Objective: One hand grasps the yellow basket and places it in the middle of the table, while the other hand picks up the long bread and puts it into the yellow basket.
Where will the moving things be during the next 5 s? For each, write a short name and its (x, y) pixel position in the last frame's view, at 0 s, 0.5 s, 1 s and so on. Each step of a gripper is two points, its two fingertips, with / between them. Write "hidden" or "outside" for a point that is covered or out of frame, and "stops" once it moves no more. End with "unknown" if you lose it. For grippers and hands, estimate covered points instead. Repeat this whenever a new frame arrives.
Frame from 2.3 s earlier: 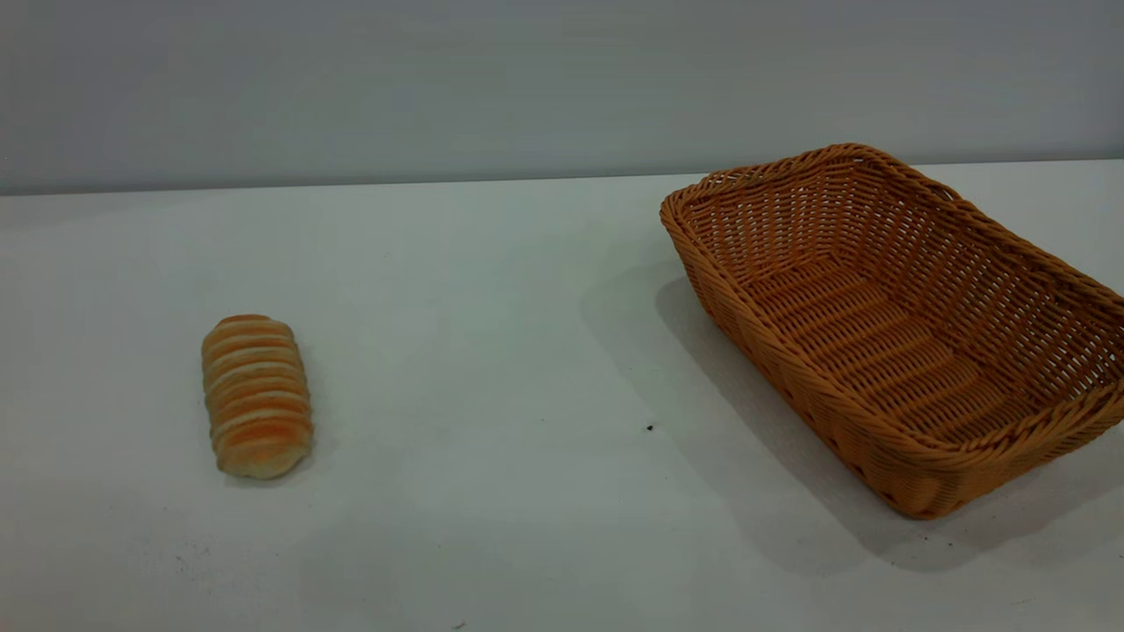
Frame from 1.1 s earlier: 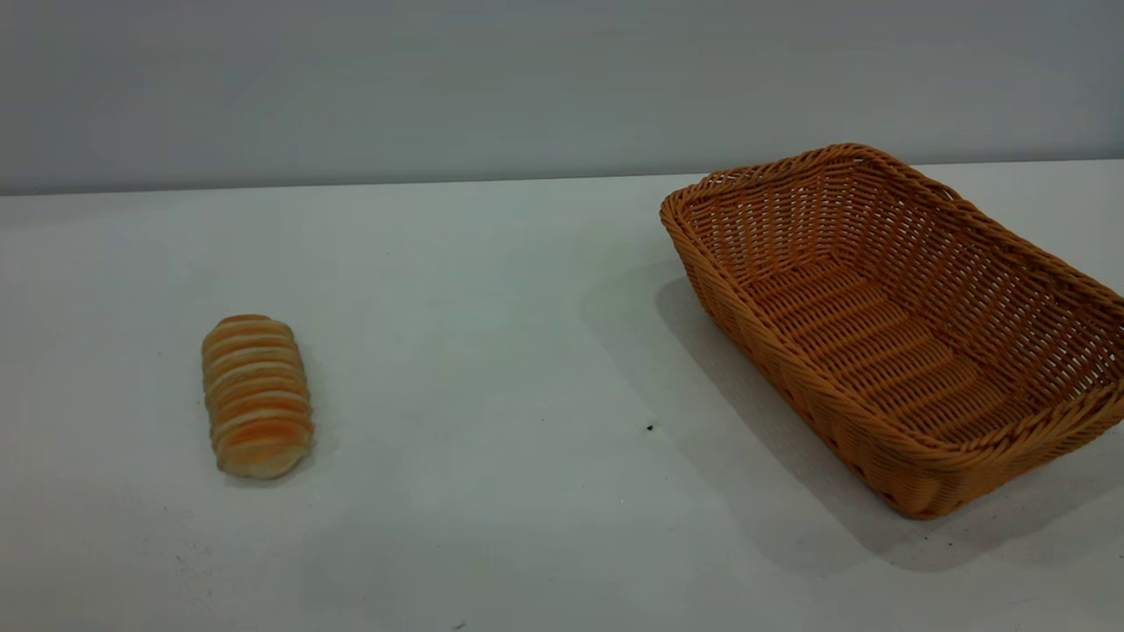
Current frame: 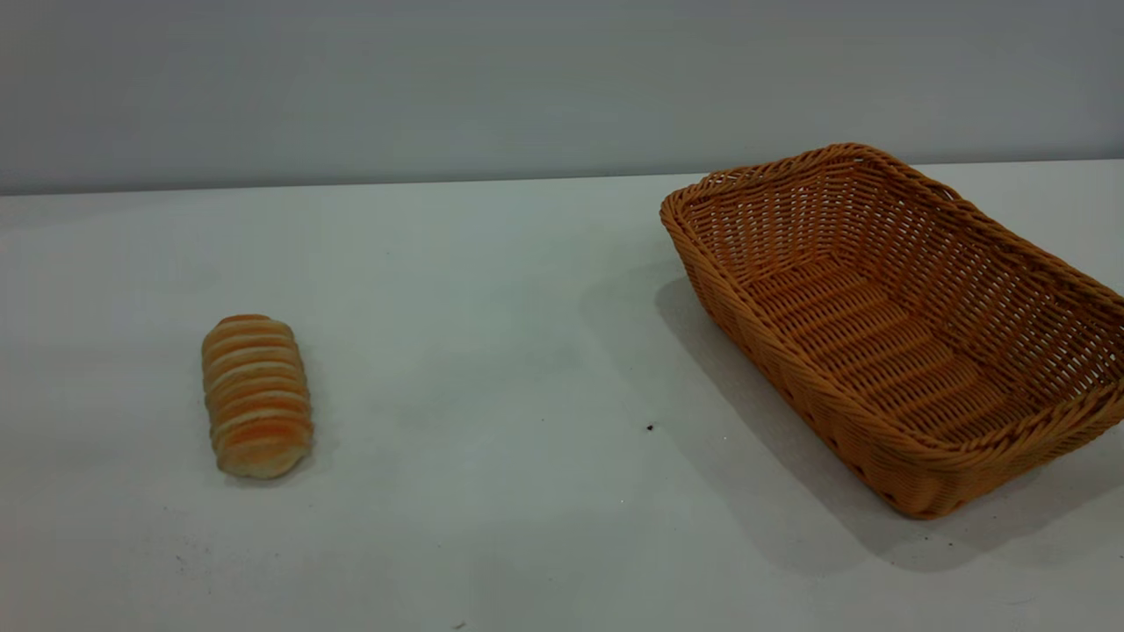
yellow-brown wicker basket: (904, 327) (904, 327) (902, 327) (899, 327) (877, 328) (756, 338) (619, 347) (565, 356) stops
robot's left gripper: outside outside outside outside outside outside outside outside outside/(42, 283) (79, 330)/(156, 308) (169, 375)/(235, 357)
robot's right gripper: outside outside (1036, 394)/outside (969, 420)/(1062, 465) (1004, 452)/(1036, 467) (968, 390)/(976, 392) (816, 369)/(824, 370) (745, 370)/(820, 370) (784, 267)/(856, 245) (878, 66)/(955, 42) outside

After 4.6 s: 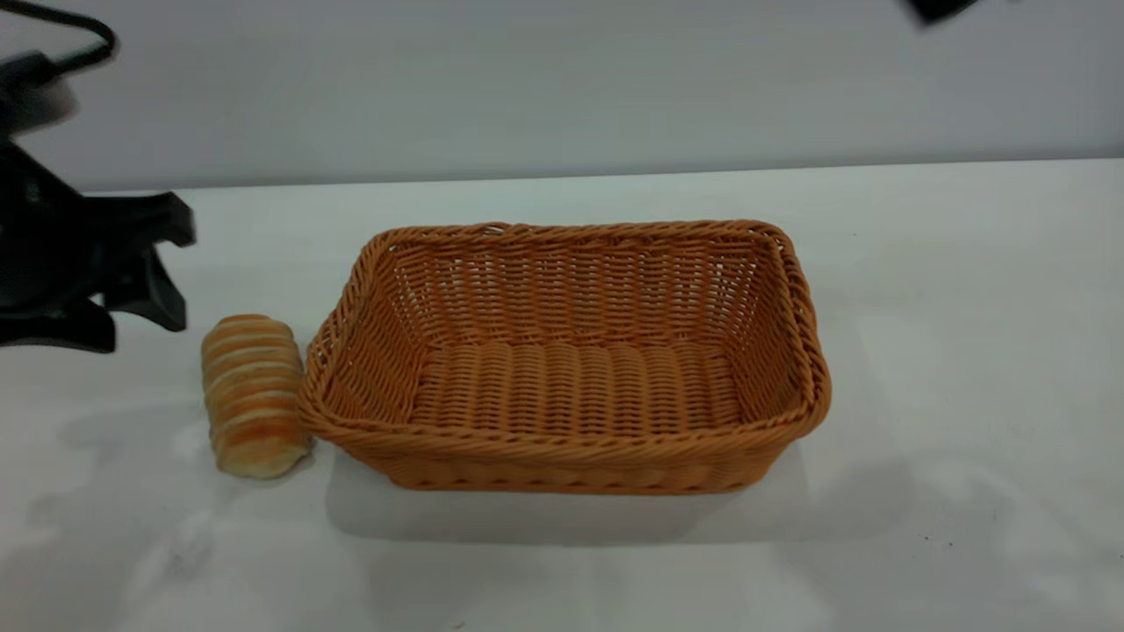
long ridged bread: (256, 395) (256, 395) (274, 390) (251, 262) (452, 225) (524, 331) stops
robot's left gripper: (111, 333)/(184, 312) (189, 389)/(253, 372) (263, 385)/(277, 382) (228, 260)/(237, 259) (452, 197)/(461, 196) (489, 237)/(536, 245) (389, 185)/(458, 209) outside outside outside outside

